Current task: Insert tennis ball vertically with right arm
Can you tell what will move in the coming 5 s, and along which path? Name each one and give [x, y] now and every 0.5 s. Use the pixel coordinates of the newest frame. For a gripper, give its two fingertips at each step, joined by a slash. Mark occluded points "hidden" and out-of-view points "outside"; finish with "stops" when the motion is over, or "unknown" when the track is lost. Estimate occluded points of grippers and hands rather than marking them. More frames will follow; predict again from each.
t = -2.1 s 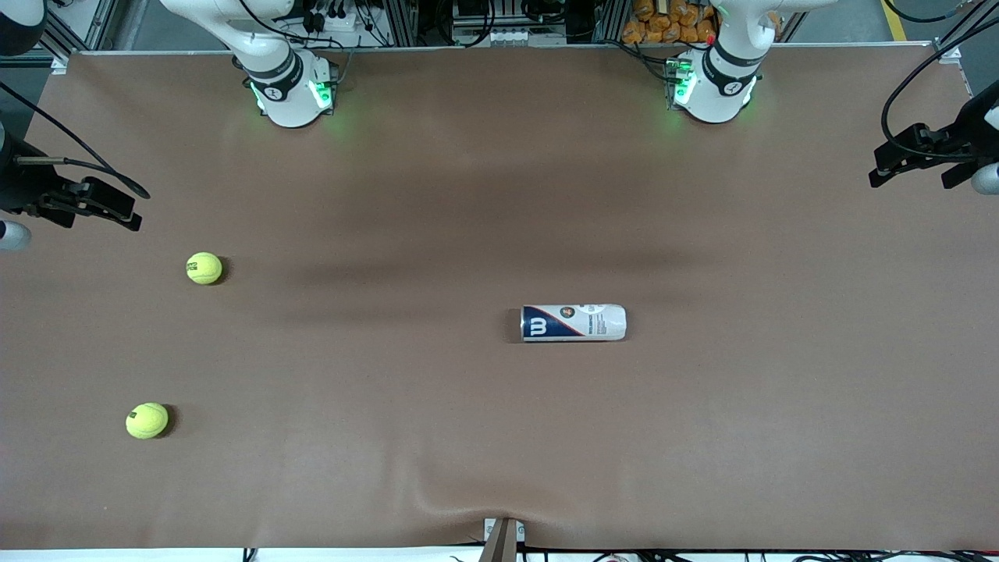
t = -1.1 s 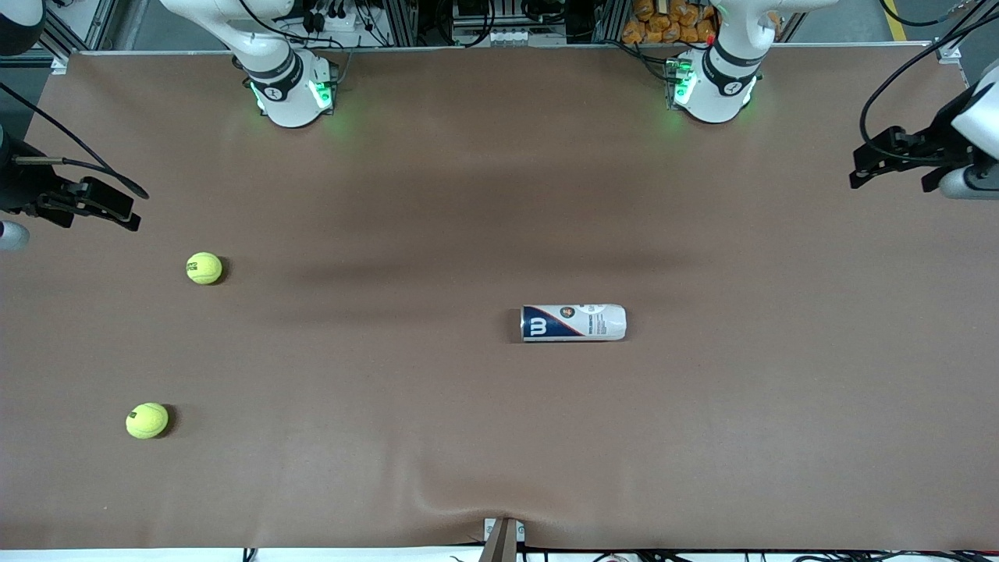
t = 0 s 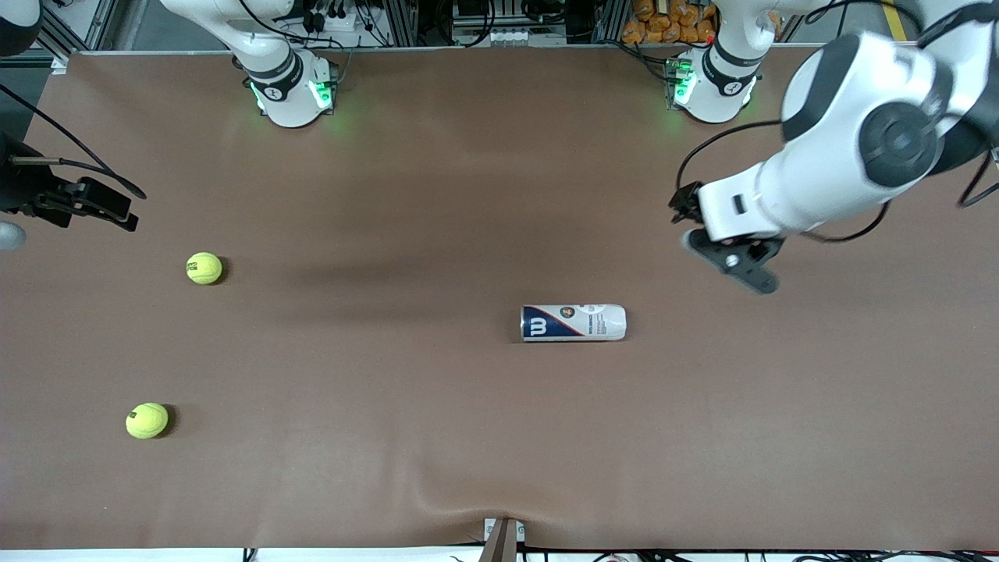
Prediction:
white and blue tennis ball can: [573, 323] [573, 323] [573, 323] [573, 323] [573, 323] [573, 323] [573, 323] [573, 325] [574, 329] [572, 332] [552, 331]
robot's left gripper: [677, 219]/[725, 248] [639, 254]/[664, 299] [623, 284]/[631, 333] [597, 294]/[599, 340] [588, 308]/[589, 351] [579, 305]/[579, 348] [572, 304]/[572, 346] [571, 305]/[570, 346] [574, 309]/[572, 348] [571, 320]/[570, 348] [551, 313]/[552, 344]

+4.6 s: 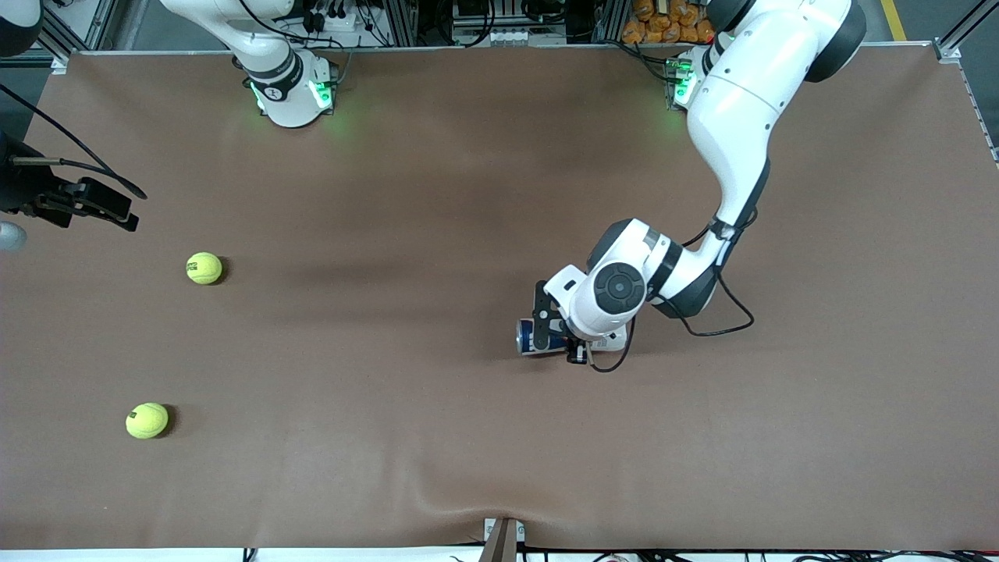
white and blue tennis ball can: [571, 334] [544, 329] [522, 331] [498, 332] [461, 321] [430, 299] [419, 286] stops
yellow tennis ball: [204, 269] [204, 269] [204, 269] [204, 269] [204, 269] [204, 269] [204, 269] [208, 265] [198, 272] [184, 283] [171, 294]
robot's left gripper: [568, 321]/[568, 349] [546, 312]/[547, 343] [521, 317]/[521, 349] [509, 326]/[508, 358] [457, 312]/[459, 343] [422, 286]/[424, 316] [413, 276]/[415, 305] stops
robot's right gripper: [72, 222]/[133, 225] [80, 228]/[140, 232] [107, 253]/[162, 257] [149, 273]/[198, 278] [150, 274]/[196, 281] [173, 279]/[212, 284] [182, 269]/[217, 271] [190, 260]/[224, 261] [194, 260]/[226, 260] [196, 267]/[219, 267] [160, 288]/[187, 286]

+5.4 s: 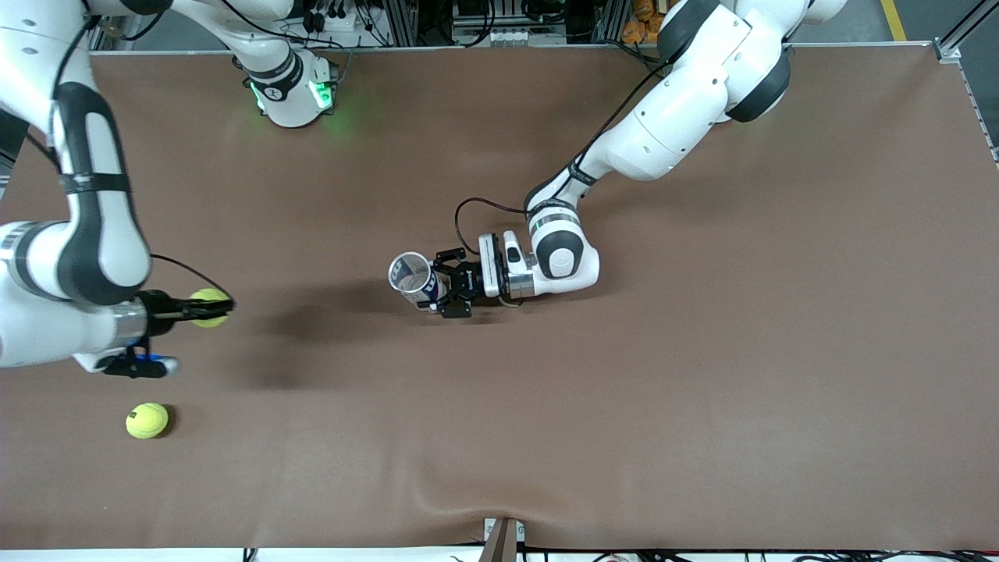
yellow tennis ball: [208, 308] [291, 298] [365, 281] [394, 272] [409, 267] [413, 272] [416, 278] [418, 282] stops
robot's right gripper: [203, 303]/[230, 304] [283, 290]/[310, 299] [358, 270]/[385, 287] [395, 259]/[421, 278] [398, 257]/[424, 276] [394, 252]/[426, 275] [389, 252]/[426, 279] [293, 290]/[334, 311] [185, 336]/[231, 337] [152, 382]/[198, 364] [132, 406]/[174, 375]

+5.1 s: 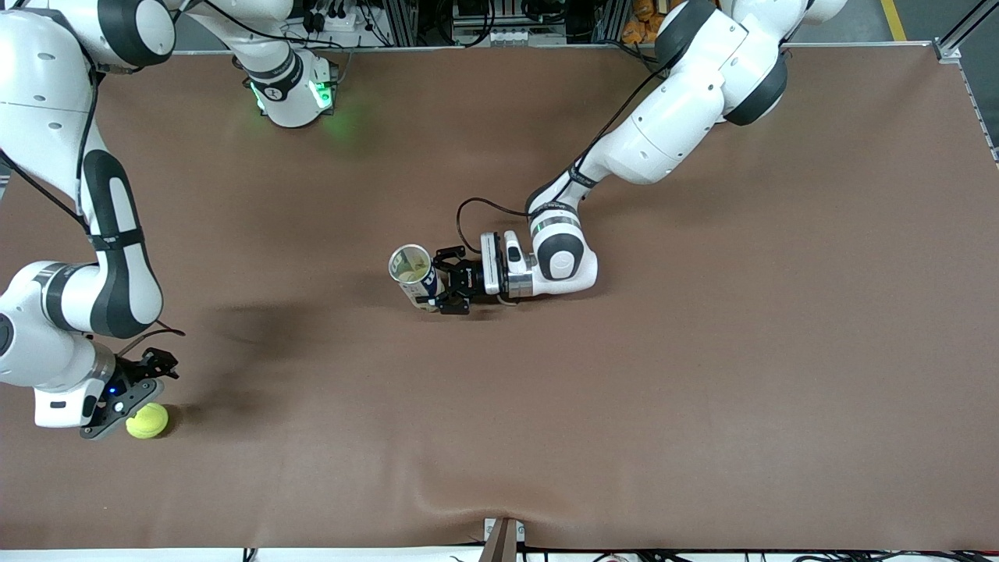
yellow tennis ball: [147, 420] [147, 420] [147, 420] [150, 423] [154, 426] [158, 430] [201, 396] [252, 338] [321, 286] [402, 253] [409, 262]
robot's right gripper: [130, 409]/[171, 376] [114, 427]/[157, 393] [109, 441]/[153, 407] [117, 439]/[161, 409] [131, 434]/[163, 413] [138, 445]/[170, 423] [187, 406]/[219, 390] [235, 346]/[269, 339] [304, 272]/[339, 273] [386, 237]/[419, 246] [396, 248]/[427, 258]

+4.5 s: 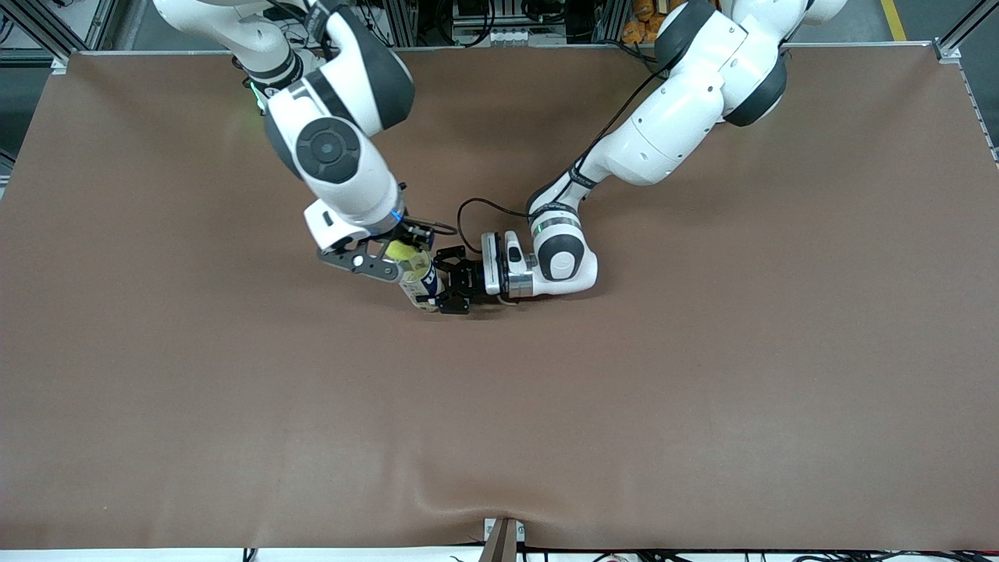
yellow tennis ball: [403, 253] [409, 262] [414, 268] stops
robot's left gripper: [414, 269]/[415, 298] [414, 269]/[415, 298] [414, 269]/[415, 298] [416, 267]/[418, 302] [424, 268]/[427, 308] [450, 263]/[455, 304] [507, 258]/[507, 300] [591, 261]/[584, 304] [671, 266]/[662, 310] [706, 266]/[703, 312] [749, 254]/[759, 300]
robot's right gripper: [387, 237]/[420, 246] [396, 248]/[427, 258] [388, 251]/[432, 266] [358, 267]/[403, 281] [254, 277]/[304, 282] [130, 233]/[186, 229] [84, 196]/[145, 188] [58, 191]/[123, 184] [54, 204]/[119, 198] stops

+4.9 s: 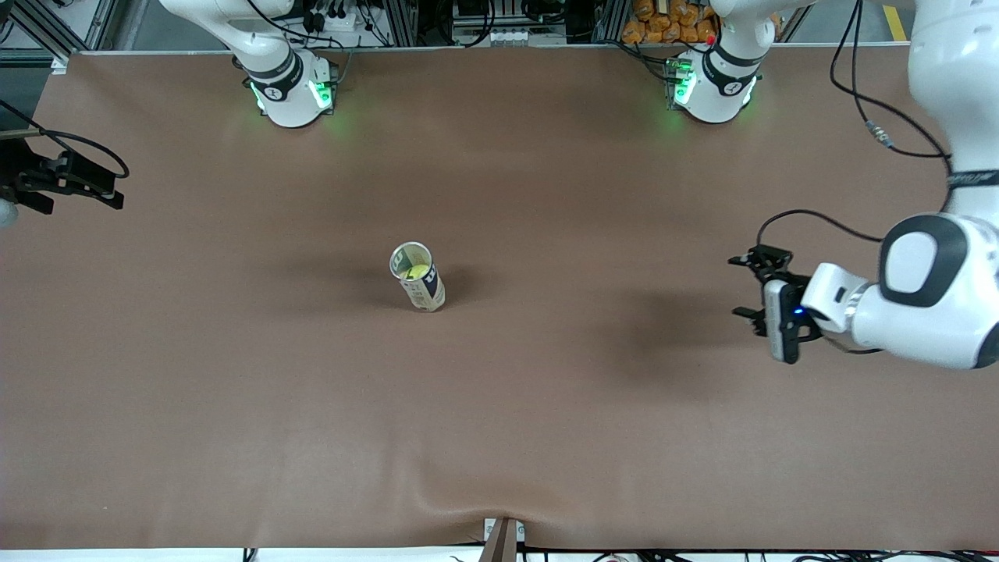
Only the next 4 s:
robot's left gripper: [732, 261]/[737, 307] [778, 226]/[807, 269] [848, 152]/[906, 176] [908, 114]/[985, 125] [902, 137]/[979, 143] [884, 157]/[956, 157] [881, 163]/[953, 162] stops

